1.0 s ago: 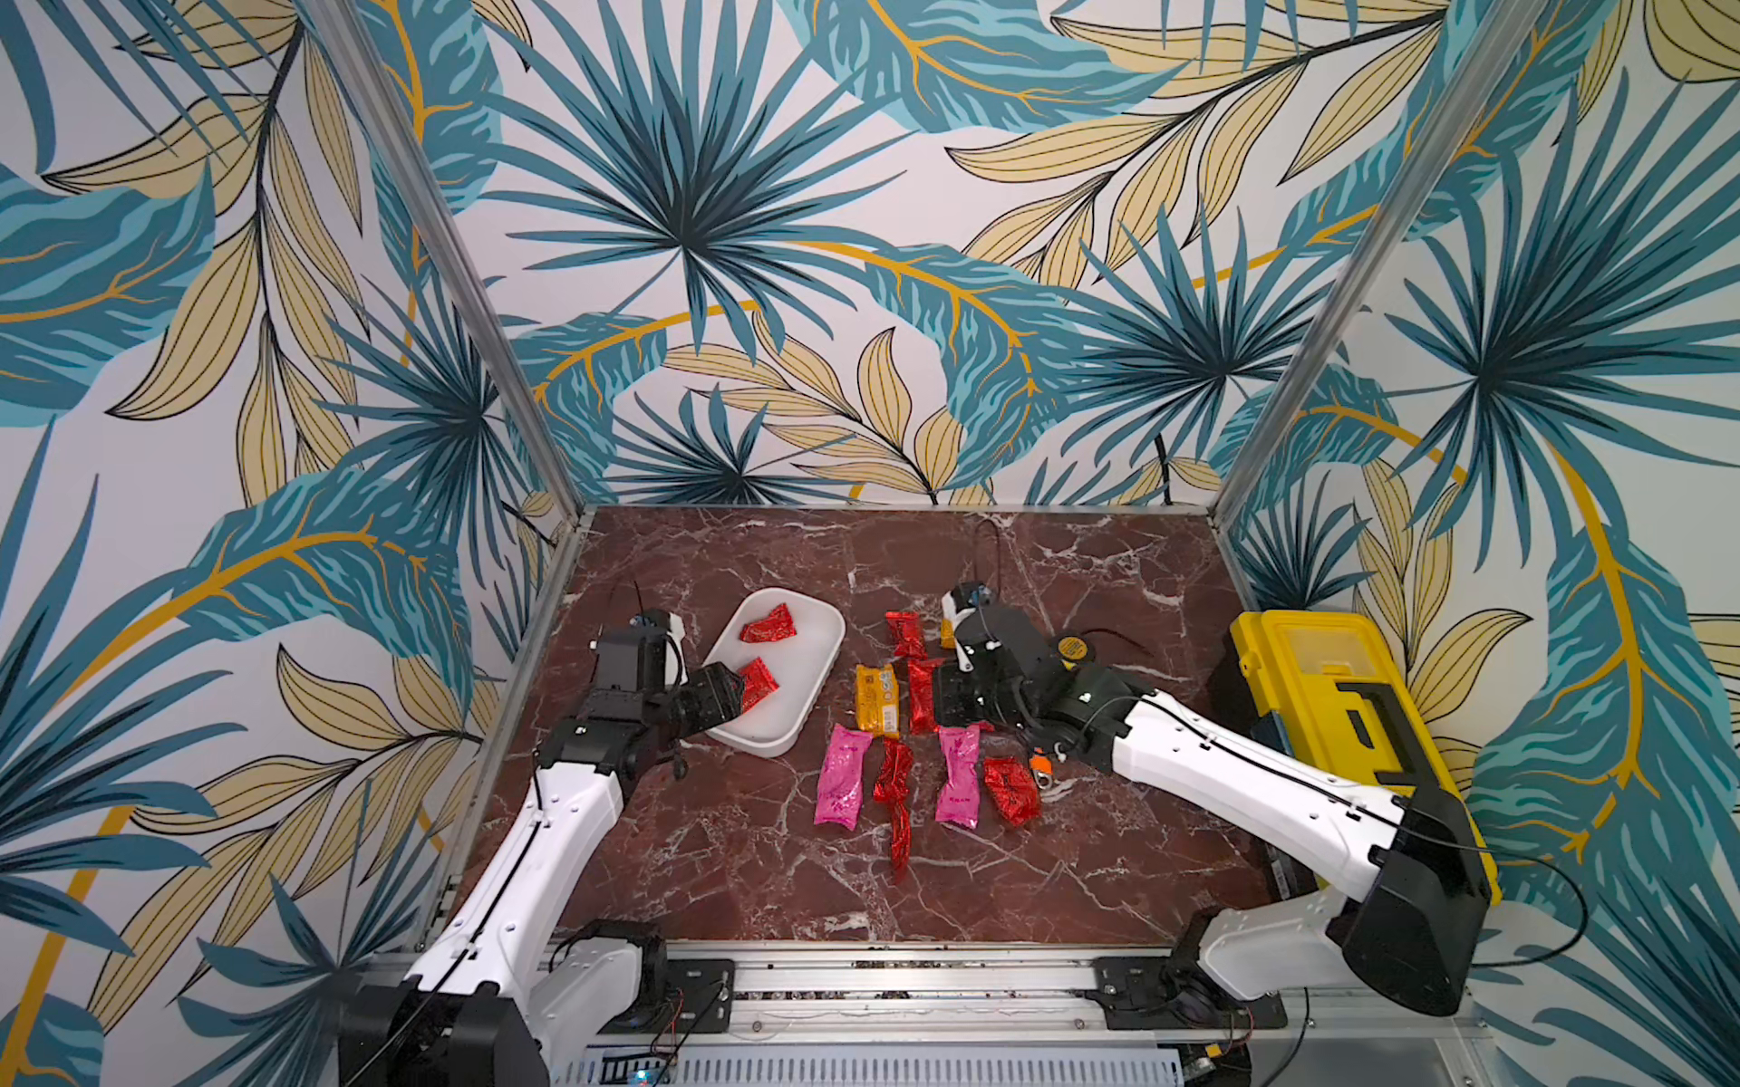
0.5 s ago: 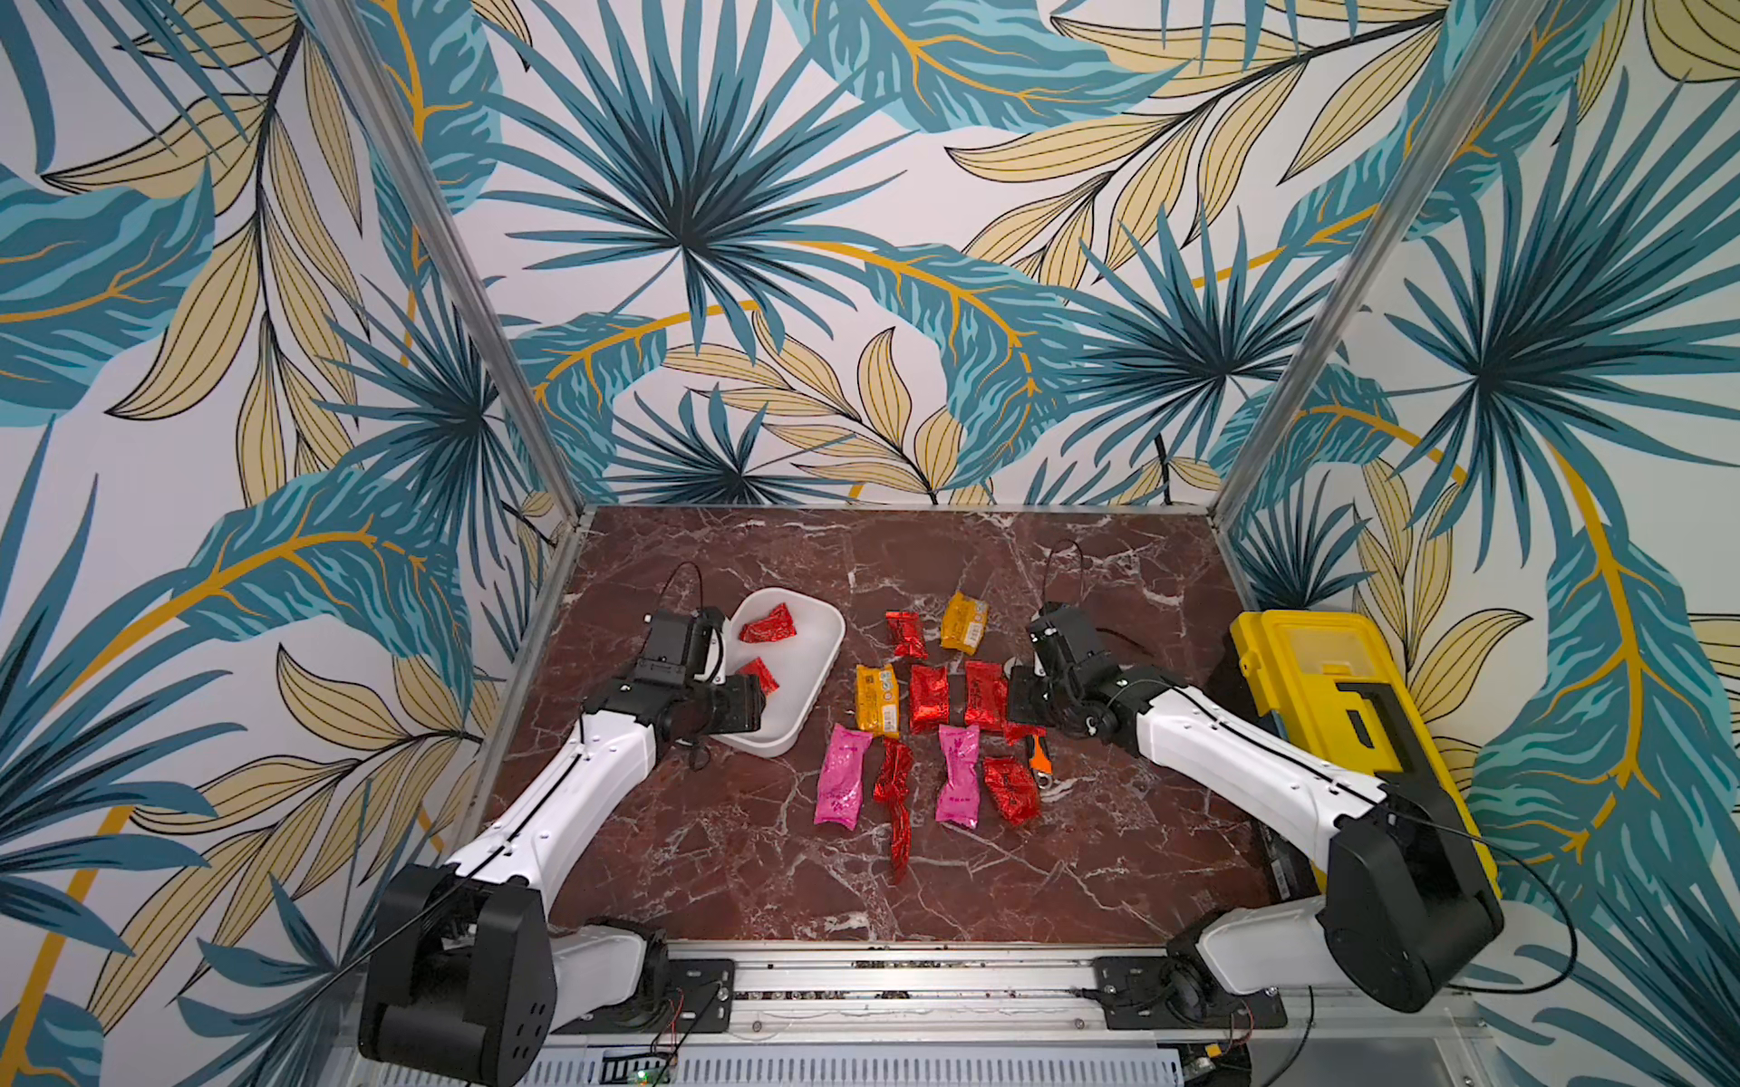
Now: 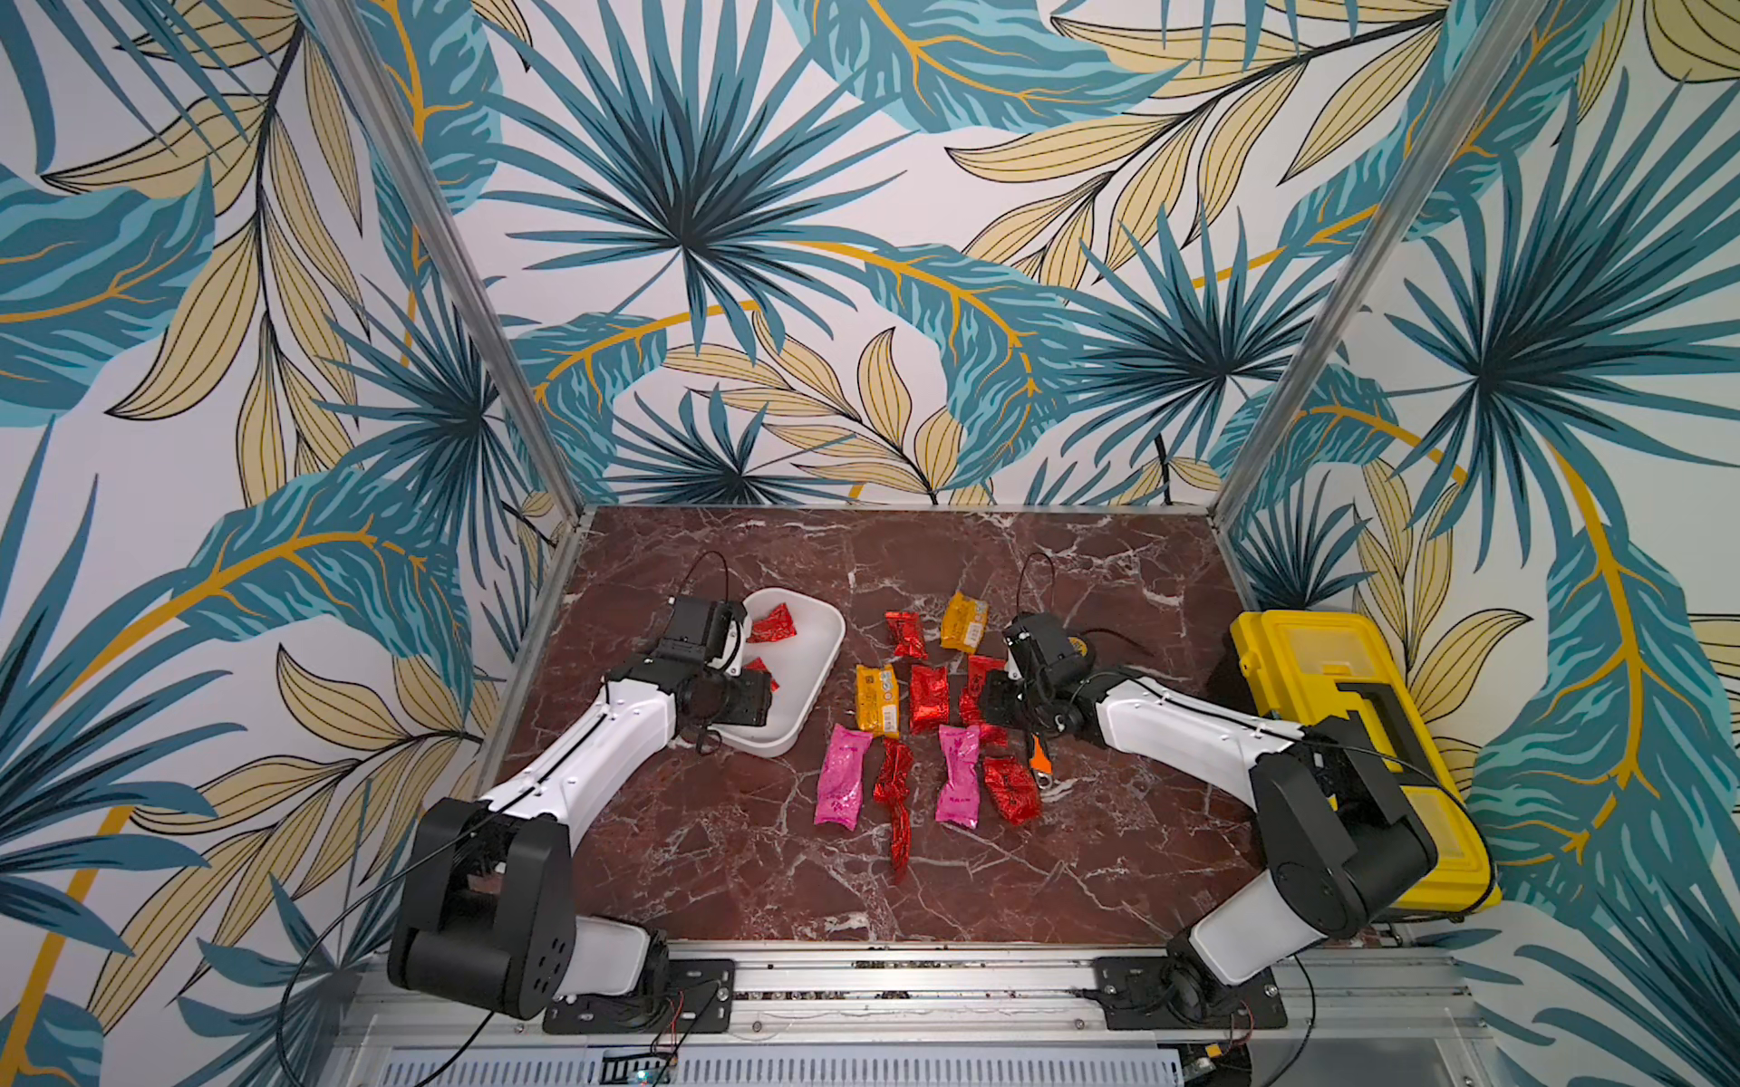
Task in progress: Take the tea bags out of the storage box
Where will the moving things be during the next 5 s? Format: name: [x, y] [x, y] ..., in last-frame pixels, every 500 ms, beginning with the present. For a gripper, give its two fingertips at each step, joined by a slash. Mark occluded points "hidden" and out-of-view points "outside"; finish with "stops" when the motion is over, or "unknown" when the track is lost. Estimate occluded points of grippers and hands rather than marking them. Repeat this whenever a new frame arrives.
large red tea bag: [745, 688] [745, 693] [739, 690] [742, 685] [758, 663] [777, 819] [786, 859] stops
robot's left gripper: [728, 698]/[770, 701] [725, 674]/[755, 684] [736, 680]/[749, 687] [744, 674]/[746, 675] [753, 661]/[755, 662] [765, 817]/[768, 817] [792, 852]/[794, 852] [768, 801]/[812, 795] [756, 644]/[796, 647] [762, 619]/[789, 634] [764, 605]/[783, 624]
robot's right gripper: [980, 701]/[995, 704] [1005, 671]/[1033, 678] [1014, 671]/[1041, 679] [1022, 667]/[1051, 675] [1023, 673]/[1051, 681] [1021, 677]/[1049, 685] [1024, 681]/[1051, 689] [1022, 682]/[1049, 691] [999, 684]/[1024, 693] [990, 675]/[1015, 684] [982, 662]/[1007, 670]

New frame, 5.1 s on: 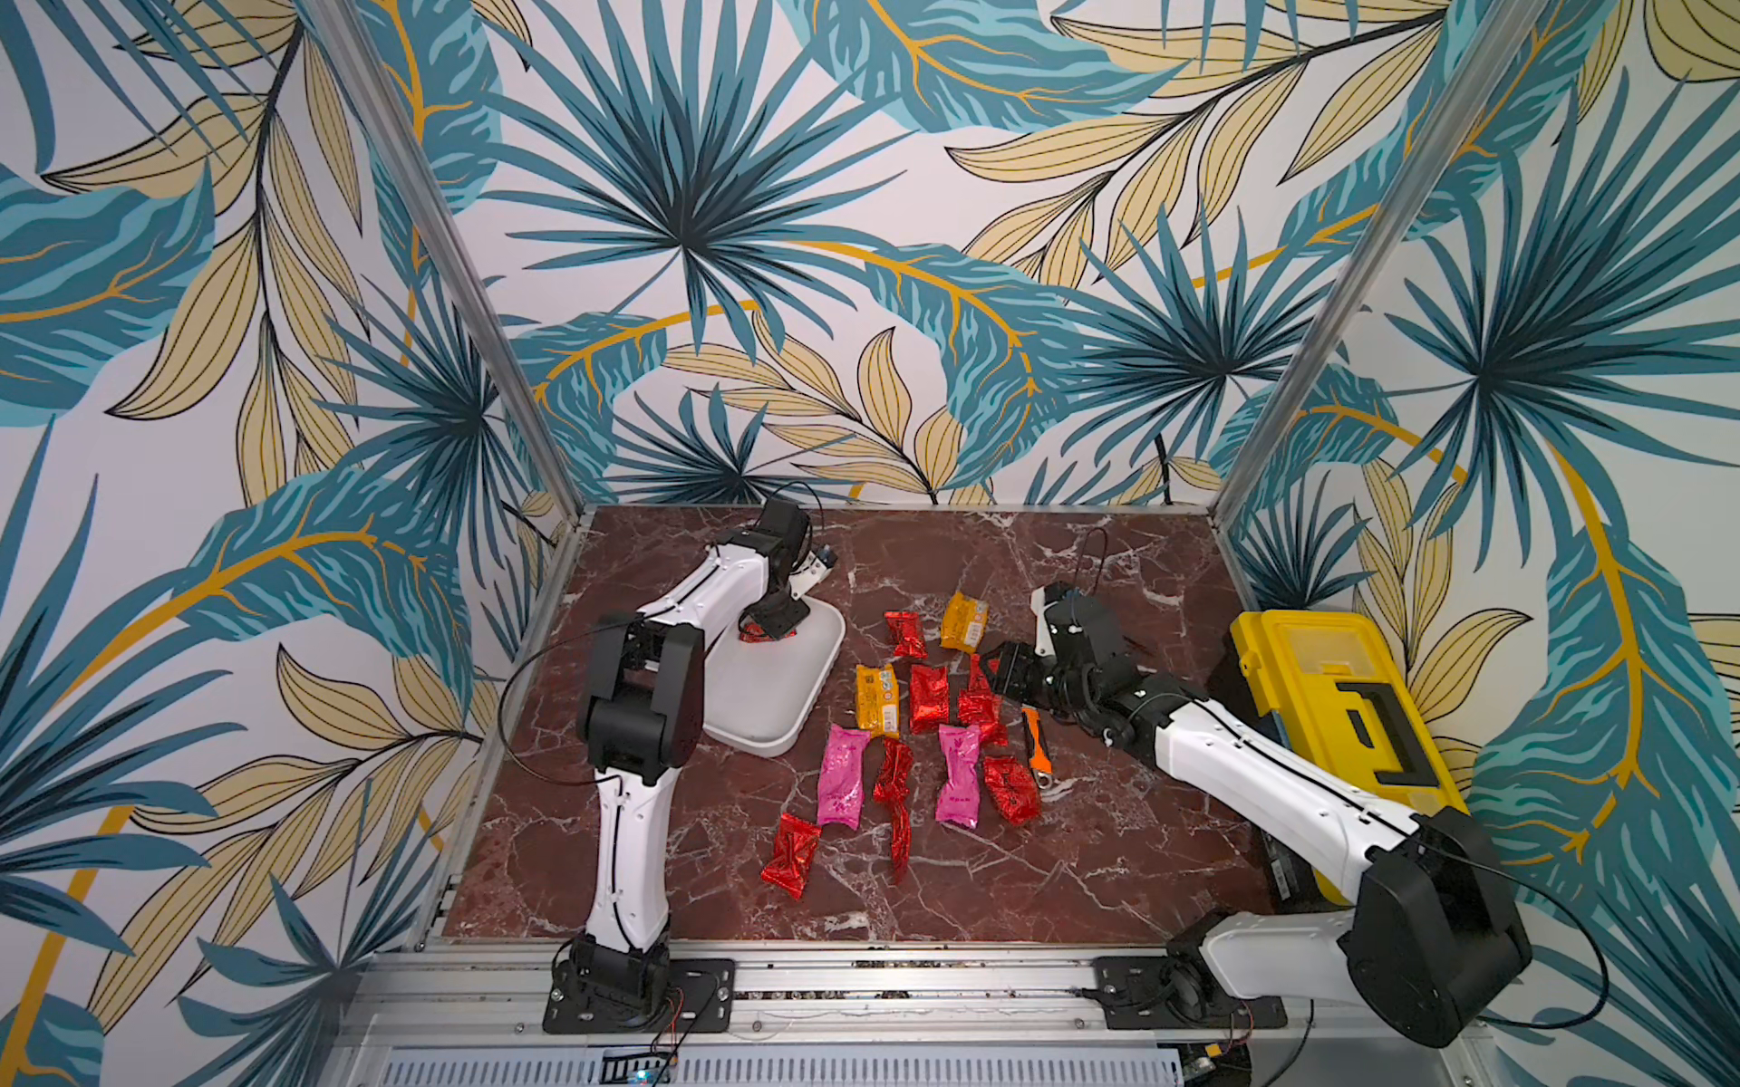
small red tea bag: [764, 628] [764, 628] hidden hidden [749, 795] [760, 813] stops
robot's left gripper: [766, 609]/[783, 628] [774, 621]/[776, 623] [777, 579]/[780, 581] [730, 686]/[733, 686] [753, 810]/[757, 809] [754, 803]/[757, 801] [712, 806]/[768, 784] [637, 760]/[709, 726] [589, 703]/[660, 669] [585, 677]/[657, 654] [607, 672]/[677, 657]
robot's right gripper: [982, 661]/[1007, 669] [986, 667]/[1012, 675] [999, 661]/[1025, 669] [1009, 669]/[1036, 677] [1020, 673]/[1047, 681] [1028, 680]/[1055, 688] [1038, 687]/[1066, 695] [1068, 685]/[1103, 697] [1117, 662]/[1171, 682] [1102, 658]/[1158, 662] [1094, 656]/[1150, 660]

